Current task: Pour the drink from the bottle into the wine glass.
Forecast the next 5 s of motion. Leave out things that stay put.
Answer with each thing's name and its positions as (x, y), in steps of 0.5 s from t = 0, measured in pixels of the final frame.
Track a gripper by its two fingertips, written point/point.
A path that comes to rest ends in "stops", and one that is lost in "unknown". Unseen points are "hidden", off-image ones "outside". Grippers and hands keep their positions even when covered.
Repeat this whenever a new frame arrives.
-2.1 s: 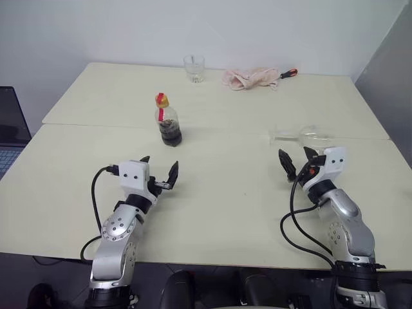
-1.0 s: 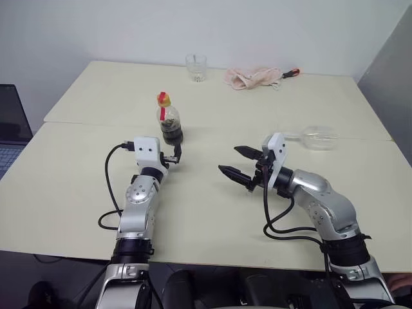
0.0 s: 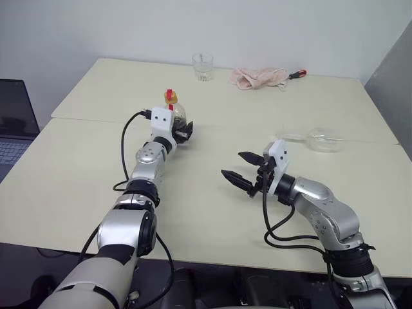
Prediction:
plastic bottle of dark drink: (176, 118) (201, 137) (232, 161) (253, 178) (260, 179) (261, 176) (262, 175) (262, 176) (263, 176) stops
yellow bottle cap with red tape: (171, 97) (200, 115) (235, 139) (259, 157) (268, 159) (269, 155) (271, 154) (272, 155) (273, 156) (276, 160) (276, 157)
left gripper: (167, 119)/(192, 122) (198, 139)/(215, 146) (234, 161)/(242, 175) (259, 178)/(261, 194) (265, 179)/(267, 195) (266, 176)/(269, 191) (266, 175)/(269, 190) (267, 175)/(270, 191) (268, 175)/(271, 191) stops
right gripper: (221, 171)/(238, 153) (243, 170)/(262, 150) (269, 169)/(292, 146) (283, 159)/(310, 139) (263, 157)/(291, 142) (256, 159)/(283, 148) (259, 157)/(279, 148) (256, 159)/(282, 147) (262, 157)/(280, 148) (267, 162)/(279, 152) (273, 165)/(280, 145)

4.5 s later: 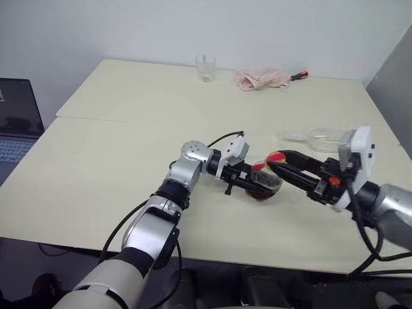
plastic bottle of dark drink: (265, 178) (266, 177) (266, 175) (268, 172) (270, 166) (271, 164) (272, 164) (272, 164) (271, 165) (265, 169) (263, 168)
yellow bottle cap with red tape: (276, 160) (276, 157) (277, 155) (277, 151) (278, 143) (280, 141) (281, 141) (282, 142) (280, 143) (273, 148) (270, 146)
left gripper: (270, 177)/(274, 192) (271, 176)/(274, 191) (272, 175)/(274, 189) (272, 170)/(275, 185) (274, 162)/(277, 178) (276, 160)/(279, 176) (276, 160)/(280, 176) (277, 161)/(280, 177) (275, 162)/(278, 177) (268, 167)/(270, 182) (266, 166)/(269, 181)
right gripper: (267, 162)/(279, 152) (273, 165)/(280, 145) (278, 169)/(281, 137) (284, 143)/(308, 118) (278, 132)/(313, 124) (274, 135)/(310, 134) (269, 139)/(300, 138) (274, 140)/(290, 137) (275, 144)/(286, 136) (273, 151)/(275, 139) (274, 152)/(278, 142)

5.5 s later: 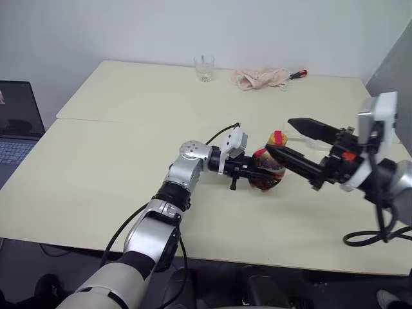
plastic bottle of dark drink: (269, 164) (272, 163) (271, 163) (270, 161) (263, 159) (264, 161) (265, 162) (266, 163) (261, 161) stops
yellow bottle cap with red tape: (277, 140) (281, 140) (280, 139) (280, 137) (271, 137) (271, 138) (274, 139) (274, 139) (268, 138) stops
left gripper: (274, 161)/(277, 176) (277, 161)/(280, 176) (276, 161)/(279, 176) (274, 159)/(277, 174) (268, 157)/(270, 172) (268, 159)/(271, 174) (270, 160)/(273, 175) (271, 161)/(273, 175) (266, 159)/(268, 174) stops
right gripper: (265, 145)/(288, 120) (246, 134)/(273, 117) (250, 132)/(276, 116) (261, 130)/(283, 112) (292, 151)/(311, 131) (279, 150)/(295, 128) (258, 142)/(273, 120) (254, 140)/(268, 117) (292, 155)/(306, 135) (270, 147)/(286, 126) (252, 138)/(268, 117)

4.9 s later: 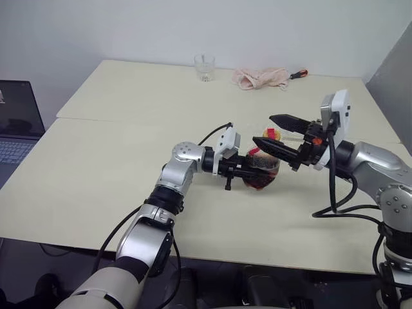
plastic bottle of dark drink: (263, 161) (262, 161) (261, 160) (261, 160) (260, 160) (259, 162) (256, 162) (254, 160) (230, 143) (171, 125) (143, 128)
yellow bottle cap with red tape: (271, 136) (271, 136) (268, 137) (268, 137) (267, 136) (283, 116) (331, 144) (330, 182) (329, 183) hidden hidden
left gripper: (267, 159)/(270, 174) (267, 159)/(269, 174) (265, 158)/(267, 173) (265, 158)/(267, 173) (264, 158)/(267, 173) (263, 158)/(266, 173) (261, 159)/(264, 174) (259, 157)/(261, 171) (234, 141)/(239, 154) (168, 127)/(182, 136) (141, 132)/(156, 138)
right gripper: (252, 138)/(269, 117) (249, 136)/(265, 116) (262, 142)/(276, 120) (260, 142)/(272, 122) (259, 137)/(267, 127) (276, 118)/(284, 108) (326, 139)/(337, 138) (321, 169)/(335, 167) (267, 157)/(291, 137) (218, 153)/(238, 132) (209, 153)/(229, 134)

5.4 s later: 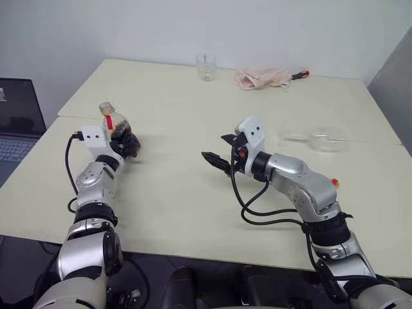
plastic bottle of dark drink: (120, 130) (119, 133) (121, 134) (116, 135) (114, 136) (113, 136) (113, 136) (109, 137) (114, 135) (117, 134) (113, 135)
clear wine glass: (313, 139) (313, 139) (313, 139) (309, 137) (308, 136) (308, 136) (303, 128) (278, 101) (230, 116) (228, 126) (226, 128)
left gripper: (118, 135)/(136, 139) (112, 139)/(137, 143) (130, 166)/(156, 169) (199, 158)/(217, 176) (219, 154)/(234, 177) (218, 152)/(233, 175) (210, 157)/(225, 178) (189, 165)/(205, 185) (175, 165)/(192, 184) (170, 161)/(188, 179) (168, 162)/(186, 179)
right gripper: (202, 153)/(221, 136) (204, 153)/(223, 138) (235, 144)/(254, 134) (275, 135)/(294, 138) (284, 125)/(299, 137) (288, 124)/(300, 135) (287, 125)/(294, 130) (261, 114)/(270, 115) (224, 128)/(233, 128) (221, 137)/(231, 137) (210, 150)/(229, 143)

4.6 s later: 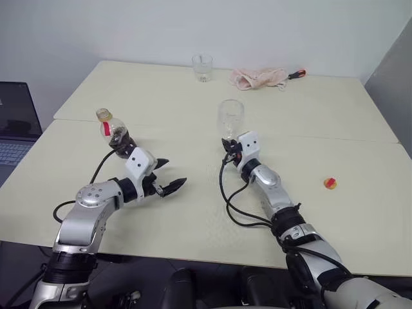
plastic bottle of dark drink: (117, 134) (112, 136) (114, 135) (116, 134) (118, 133) (118, 133) (121, 133) (127, 131) (150, 111) (198, 78) (200, 87)
yellow bottle cap with red tape: (330, 183) (326, 182) (328, 183) (330, 184) (332, 185) (332, 185) (332, 185) (333, 185) (339, 190) hidden hidden
clear wine glass: (230, 127) (225, 128) (228, 128) (230, 128) (232, 128) (232, 128) (232, 128) (233, 128) (238, 130) (233, 129) (234, 129)
left gripper: (169, 160)/(187, 178) (168, 162)/(185, 180) (146, 159)/(167, 172) (122, 151)/(148, 160) (98, 144)/(129, 147) (107, 139)/(137, 144) (118, 130)/(146, 133) (123, 129)/(141, 132) (144, 108)/(160, 113) (192, 67)/(208, 83) (202, 74)/(212, 91)
right gripper: (222, 138)/(233, 139) (207, 153)/(228, 144) (207, 149)/(226, 132) (208, 142)/(222, 117) (209, 135)/(218, 102) (205, 136)/(216, 103) (208, 140)/(220, 106) (211, 140)/(223, 108) (256, 137)/(276, 118) (260, 153)/(286, 134) (254, 160)/(279, 140)

